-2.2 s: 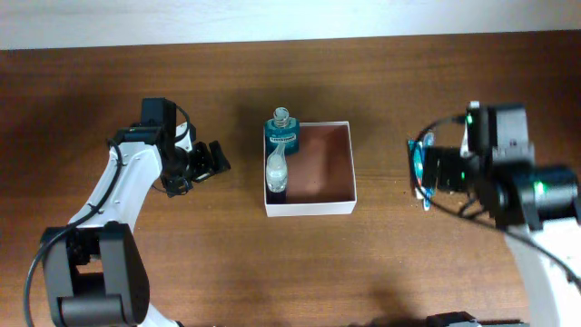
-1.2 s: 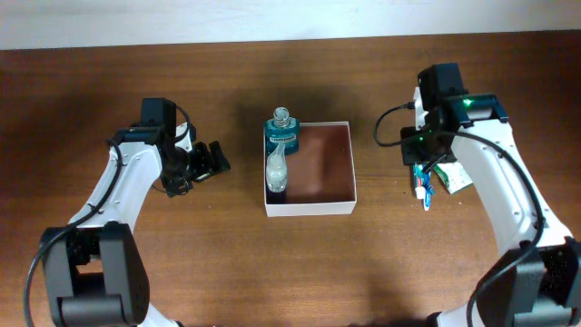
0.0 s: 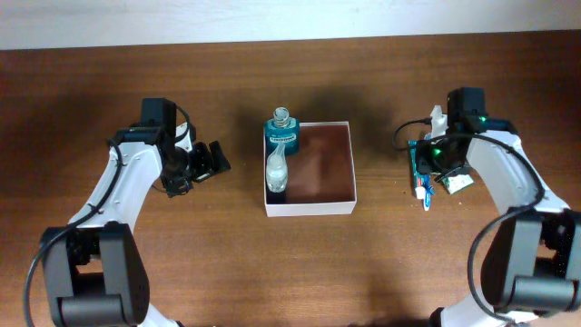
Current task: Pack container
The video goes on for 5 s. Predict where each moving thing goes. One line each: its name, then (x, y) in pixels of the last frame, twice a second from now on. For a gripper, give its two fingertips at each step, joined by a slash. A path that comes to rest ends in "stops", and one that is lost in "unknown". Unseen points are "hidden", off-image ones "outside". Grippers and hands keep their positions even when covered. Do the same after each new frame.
blue disposable razor: (429, 177) (429, 177) (429, 177) (429, 177) (429, 177) (428, 176) (428, 177) (428, 178) (428, 154) (372, 149) (342, 149)
robot's right gripper: (418, 167)/(429, 168) (425, 164)/(435, 166) (425, 167)/(433, 168) (422, 170)/(430, 172) (418, 166)/(426, 167) (417, 167)/(423, 168) (420, 168)/(421, 168) (421, 171)/(421, 171) (422, 144)/(423, 144) (358, 133)/(358, 133) (326, 137)/(326, 137)

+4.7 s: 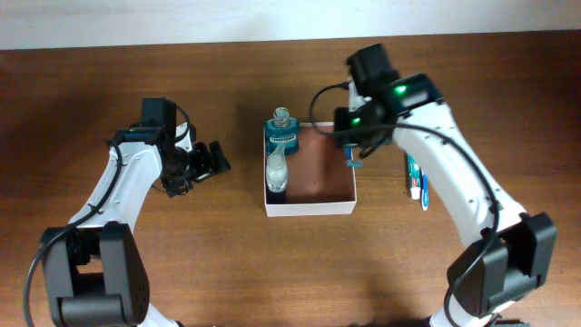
blue disposable razor: (350, 148) (337, 150) (333, 155) (332, 158) (332, 162) (325, 169) (319, 171) stops
robot's right gripper: (343, 138)/(343, 138) (326, 139)/(327, 139) (326, 148)/(326, 148) (324, 149)/(324, 149) (326, 157)/(326, 157) (324, 160)/(331, 160) (322, 154)/(335, 154) (380, 129)/(394, 130) (403, 152)/(419, 154) (405, 174)/(421, 175) (406, 171)/(427, 174)

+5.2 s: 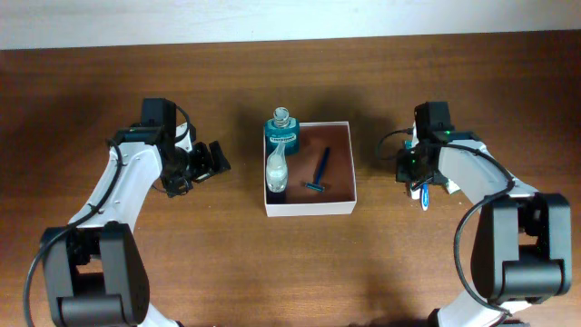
teal toothpaste tube: (413, 169) (410, 169) (411, 169) (411, 169) (411, 169) (410, 169) (402, 169) (402, 170) (402, 152) (359, 144) (333, 154)
robot's right gripper: (401, 173)/(422, 175) (399, 174)/(419, 175) (398, 173)/(419, 175) (403, 172)/(424, 173) (398, 173)/(414, 173) (394, 170)/(411, 170) (395, 174)/(407, 174) (400, 175)/(402, 175) (406, 164)/(407, 164) (353, 148)/(354, 148) (328, 157)/(330, 157)

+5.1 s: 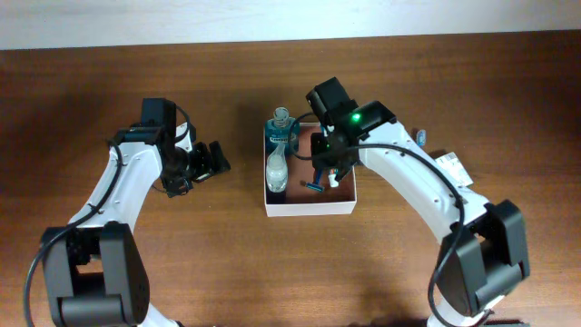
teal toothpaste tube: (330, 156) (326, 160) (332, 167) stops
robot's right gripper: (328, 159)/(329, 159) (324, 162)/(325, 162) (320, 168)/(328, 168) (310, 155)/(324, 154) (375, 133)/(392, 135) (402, 160)/(424, 164) (410, 172)/(432, 174) (408, 168)/(428, 170) (408, 169)/(420, 170) (414, 171)/(414, 171) (410, 162)/(410, 162)

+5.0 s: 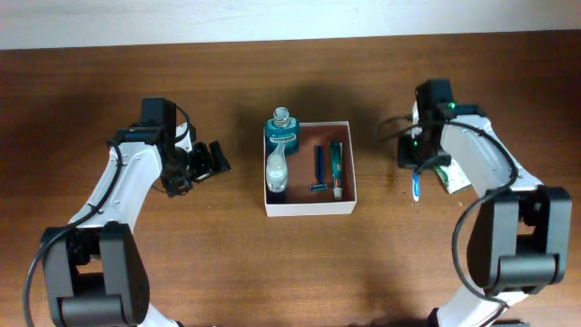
blue and white toothbrush: (416, 161) (367, 146) (337, 149) (325, 157) (320, 163) (318, 165) (317, 167) (317, 167) (317, 168) (312, 171) (307, 174)
robot's right gripper: (410, 162)/(410, 162) (364, 143)/(365, 143) (330, 150)/(330, 150) (323, 157)/(324, 157) (316, 161)/(316, 161) (315, 166)/(315, 166) (315, 169)/(315, 169) (316, 172)/(316, 172) (315, 170)/(316, 170) (308, 173)/(322, 173) (309, 168)/(327, 168)

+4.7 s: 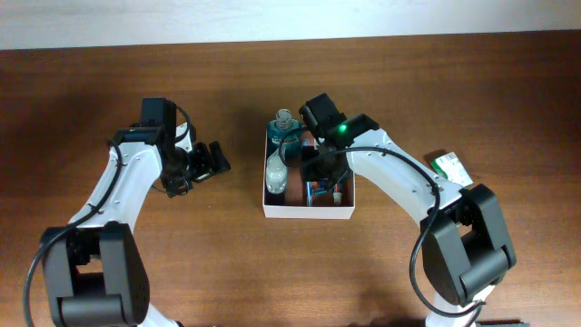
green and white soap pack: (451, 173) hidden hidden (451, 173) (448, 172) (442, 168) (436, 163) (435, 163) (435, 165) stops
robot's right gripper: (306, 174)/(323, 174) (330, 148)/(349, 149) (427, 145)/(450, 151) (447, 173)/(476, 178) (432, 185)/(469, 189) (411, 174)/(440, 181) (416, 176)/(448, 183) (420, 169)/(450, 178) (415, 167)/(440, 170) (425, 170)/(435, 171) (425, 175)/(435, 177)

